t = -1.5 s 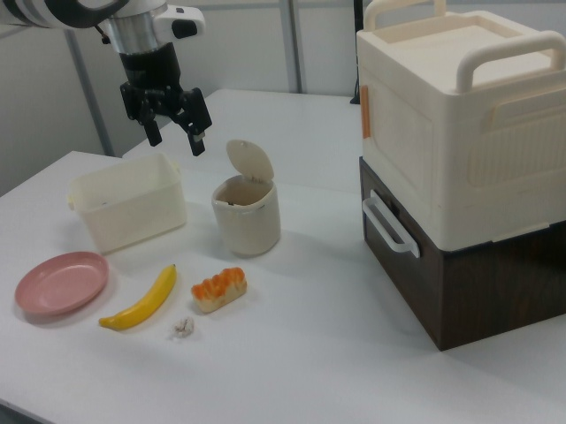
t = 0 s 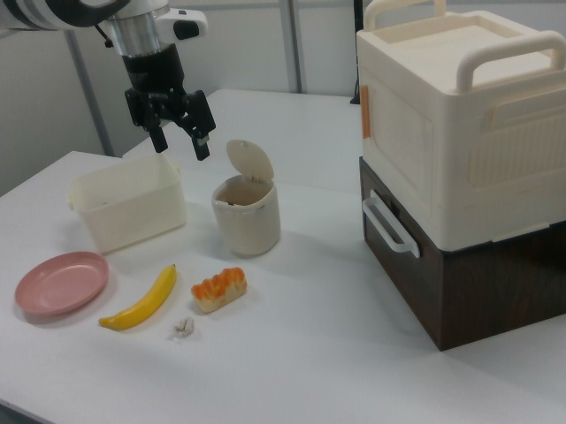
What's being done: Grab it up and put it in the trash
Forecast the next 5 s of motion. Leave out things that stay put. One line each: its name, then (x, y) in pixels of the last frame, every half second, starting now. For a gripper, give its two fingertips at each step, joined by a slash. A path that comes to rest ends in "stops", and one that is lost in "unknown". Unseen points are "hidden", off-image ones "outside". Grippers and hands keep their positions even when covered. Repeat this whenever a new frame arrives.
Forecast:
crumpled paper ball: (182, 329) (182, 329) (182, 329) (182, 329) (182, 329) (182, 329) (182, 329) (184, 327) (190, 323) (195, 318) (207, 285)
gripper: (203, 157)/(165, 151) (204, 157)/(166, 151) (195, 177)/(157, 170) (189, 220)/(151, 216) (189, 260)/(151, 259) (187, 292)/(148, 292) (191, 312)/(155, 316) (198, 319)/(163, 322) (192, 330)/(174, 332) (187, 331)/(187, 331) (192, 303)/(191, 303)

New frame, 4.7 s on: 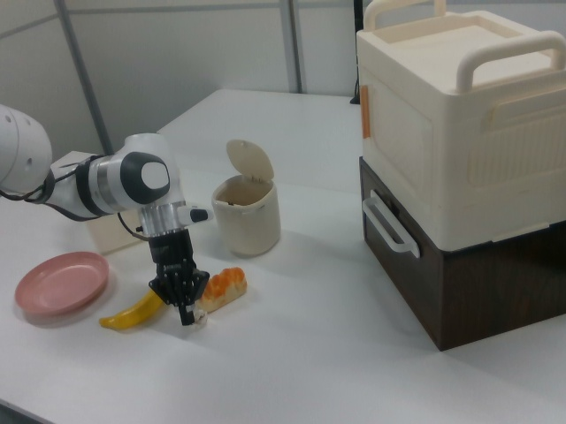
crumpled paper ball: (196, 317) (212, 271) (227, 224) (242, 181) (248, 179) (252, 178) hidden hidden hidden hidden hidden
gripper: (189, 326)/(189, 326) (192, 282)/(191, 282) (198, 214)/(197, 214) (236, 187)/(235, 187) (245, 171)/(245, 171) (244, 193)/(244, 193) (236, 193)/(232, 191) (251, 185)/(232, 174) (244, 157)/(227, 141) (193, 134)/(173, 119) (192, 140)/(173, 121)

